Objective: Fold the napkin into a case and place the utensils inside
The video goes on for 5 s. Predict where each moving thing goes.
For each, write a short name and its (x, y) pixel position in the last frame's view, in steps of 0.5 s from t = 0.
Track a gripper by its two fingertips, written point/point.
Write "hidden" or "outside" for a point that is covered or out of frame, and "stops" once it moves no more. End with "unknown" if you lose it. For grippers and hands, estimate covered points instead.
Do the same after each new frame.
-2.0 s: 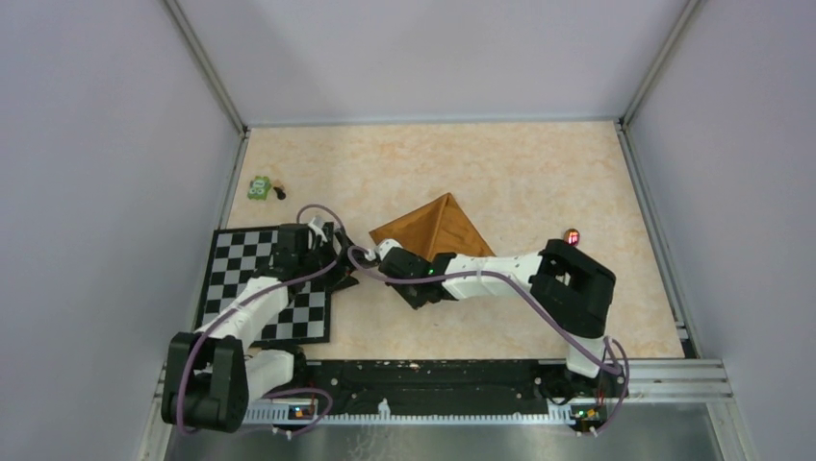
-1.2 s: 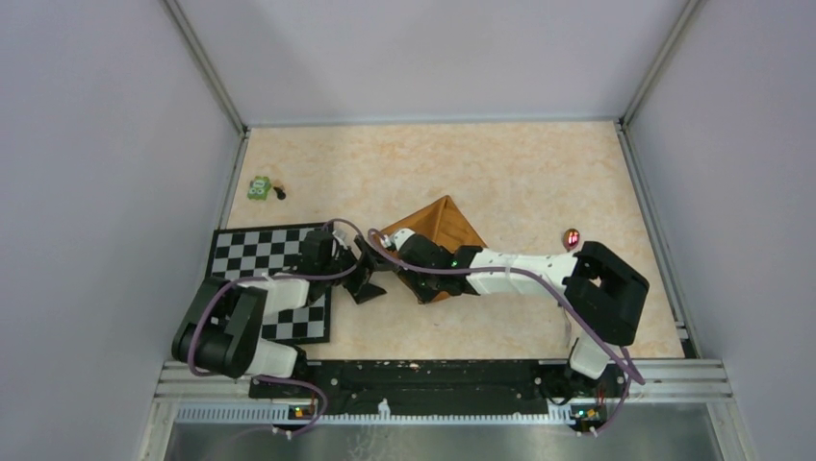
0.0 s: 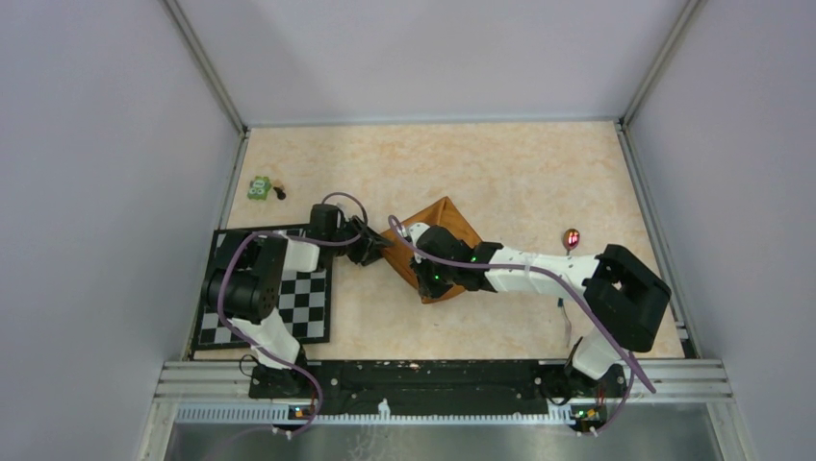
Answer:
brown cloth napkin: (433, 250) (432, 250) (428, 251) (419, 258) (407, 272) (401, 281) (416, 273) stops
robot's left gripper: (387, 251)/(392, 243) (384, 246)/(390, 237) (382, 239)/(383, 237) (354, 233)/(354, 233) (374, 208)/(374, 208) (439, 231)/(439, 231) (438, 232)/(466, 232) (446, 301)/(466, 306) (449, 308)/(459, 311) (463, 309)/(463, 309) (456, 311)/(469, 316)
robot's right gripper: (421, 290)/(421, 290) (419, 290)/(420, 289) (415, 288)/(415, 288) (383, 309)/(383, 309) (383, 302)/(384, 302) (450, 302)/(451, 302) (482, 273)/(493, 277) (474, 278)/(480, 281) (467, 303)/(472, 305) stops

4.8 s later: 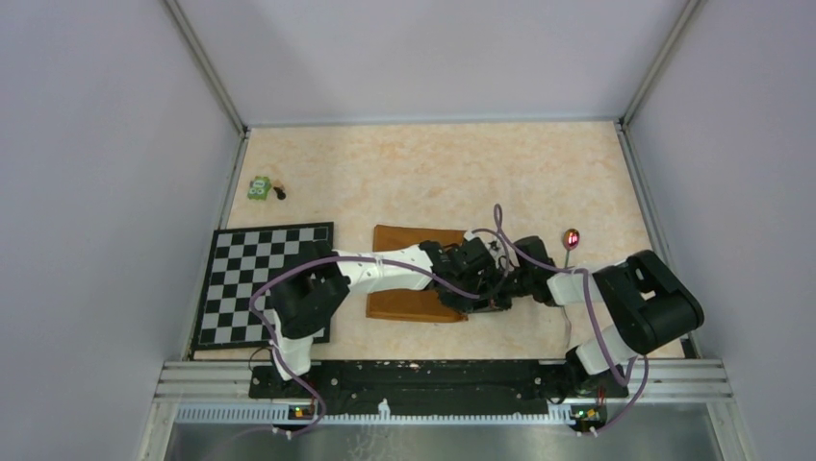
brown cloth napkin: (418, 274) (418, 274) (427, 270) (437, 267) (437, 267) (437, 267) (437, 267) (440, 265) (442, 264) (445, 265) (457, 268)
robot's left gripper: (463, 311)/(466, 312) (442, 298)/(469, 305) (383, 271)/(412, 267) (351, 244)/(378, 230) (294, 255)/(317, 231) (289, 259)/(313, 235) (292, 258)/(317, 236) (354, 277)/(370, 259) (377, 271)/(389, 251) (387, 241)/(392, 236) (409, 228)/(409, 228)
robot's right gripper: (464, 310)/(465, 310) (468, 308)/(477, 311) (480, 299)/(480, 299) (468, 269)/(493, 262) (390, 318)/(411, 307) (398, 317)/(414, 307) (408, 310)/(409, 310) (413, 301)/(413, 301) (419, 293)/(419, 293) (420, 299)/(421, 299) (439, 302)/(439, 302)

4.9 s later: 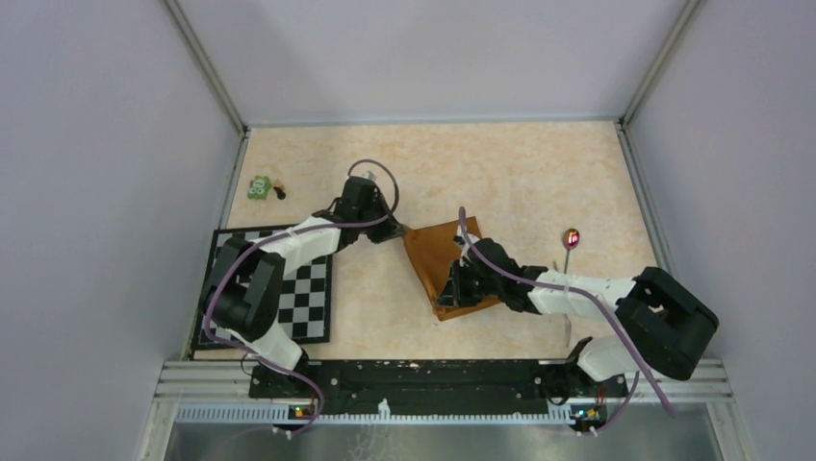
brown cloth napkin: (455, 267) (467, 269) (472, 269) (477, 270) (482, 269) (485, 269) (485, 270) (485, 275) stops
robot's left gripper: (404, 231)/(404, 231) (435, 229)/(435, 229) (447, 228)/(447, 228) (453, 232)/(453, 232) (457, 230)/(457, 230) (459, 230)/(459, 230) (459, 233)/(465, 232) (460, 230)/(480, 226) (465, 228)/(470, 227) (464, 237)/(465, 237) (467, 240)/(467, 240)
robot's right gripper: (437, 303)/(437, 303) (455, 303)/(455, 303) (468, 300)/(469, 300) (478, 304)/(478, 304) (476, 299)/(491, 298) (476, 288)/(490, 287) (485, 294)/(485, 294) (486, 300)/(486, 300) (488, 302)/(488, 302) stops

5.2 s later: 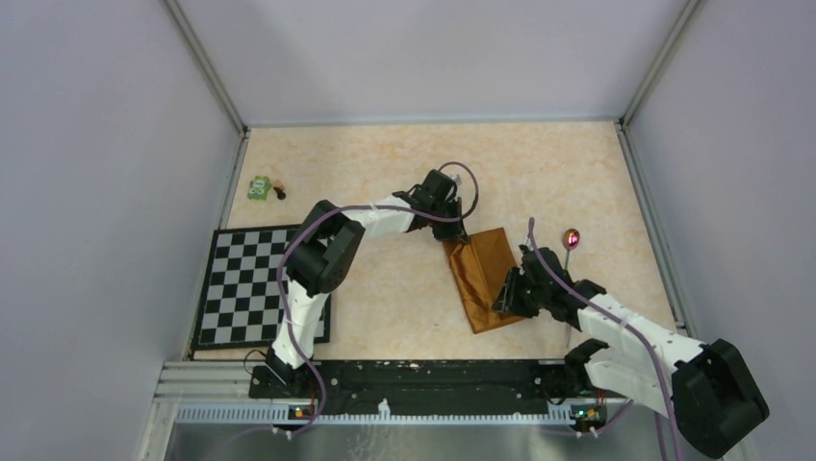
brown cloth napkin: (488, 280) (490, 280) (490, 280) (490, 280) (490, 280) (492, 279) (485, 276) (469, 271) (465, 269) (460, 268) (454, 267)
robot's left gripper: (468, 241)/(468, 241) (469, 243)/(469, 243) (468, 242)/(468, 242) (469, 242)/(469, 242) (470, 242)/(470, 242) (469, 242)/(472, 241) (459, 220)/(474, 218) (420, 250)/(438, 248) (424, 280)/(444, 280) (451, 294)/(479, 298) (490, 294)/(518, 296)
robot's right gripper: (493, 306)/(501, 308) (459, 273)/(466, 274) (439, 259)/(441, 260) (452, 286)/(455, 287) (467, 314)/(472, 316) (477, 286)/(481, 288) (467, 285)/(469, 286) (448, 266)/(455, 269) (491, 261)/(506, 266) (475, 244)/(490, 251) (519, 245)/(542, 258)

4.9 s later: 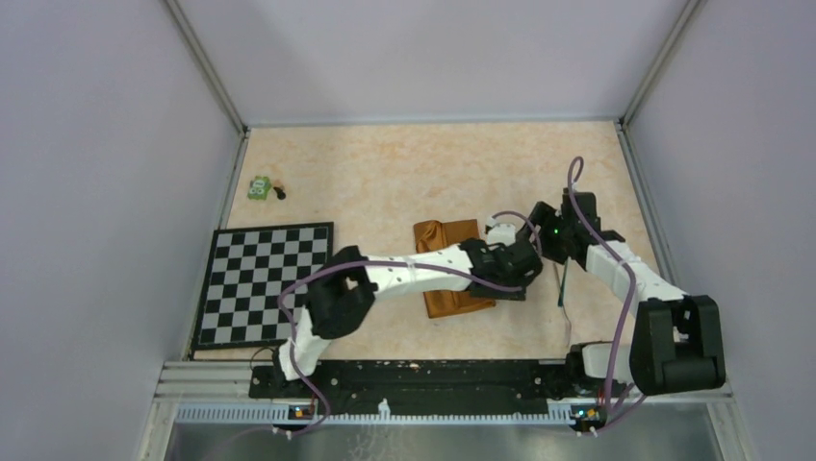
robot's left gripper: (485, 292)/(515, 294) (477, 300)/(499, 303) (484, 301)/(484, 301) (476, 295)/(476, 295) (477, 297)/(477, 297) (474, 301)/(474, 301) (477, 302)/(480, 303) (430, 256)/(443, 251) (438, 243)/(438, 243) stops
robot's right gripper: (515, 239)/(538, 251) (522, 248)/(544, 261) (512, 250)/(535, 264) (481, 255)/(495, 268) (473, 258)/(481, 269) (474, 249)/(479, 255) (475, 249)/(476, 250) (477, 249)/(477, 249) (480, 241)/(480, 241) (469, 232)/(469, 232) (446, 241)/(446, 241)

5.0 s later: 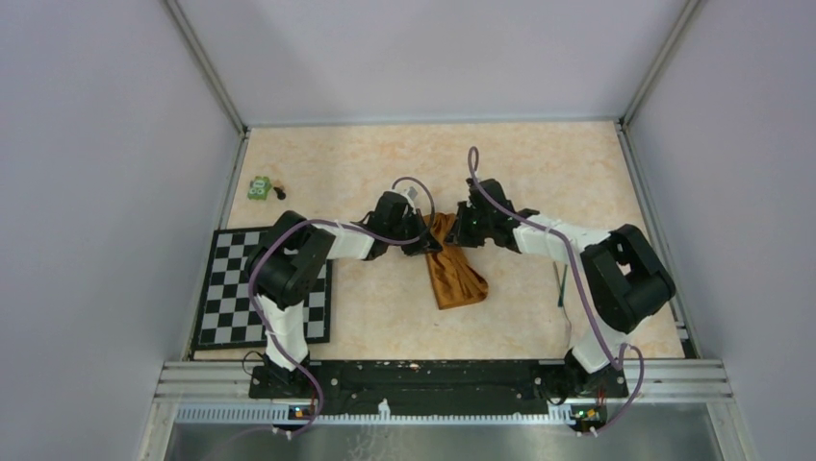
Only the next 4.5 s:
brown cloth napkin: (453, 261) (447, 261) (445, 261) (444, 262) (443, 262) (441, 262) stops
robot's left gripper: (441, 247)/(441, 247) (440, 247)/(440, 247) (425, 239)/(430, 237) (420, 250)/(423, 249) (424, 249)/(424, 249) (418, 250)/(424, 248) (422, 264)/(428, 262) stops
robot's right gripper: (445, 241)/(446, 241) (437, 235)/(437, 235) (438, 236)/(438, 236) (435, 241)/(435, 241) (426, 244)/(427, 244) (427, 249)/(427, 249) (423, 248)/(423, 248) (422, 247)/(422, 247) (420, 247)/(429, 250) (429, 228)/(447, 234)

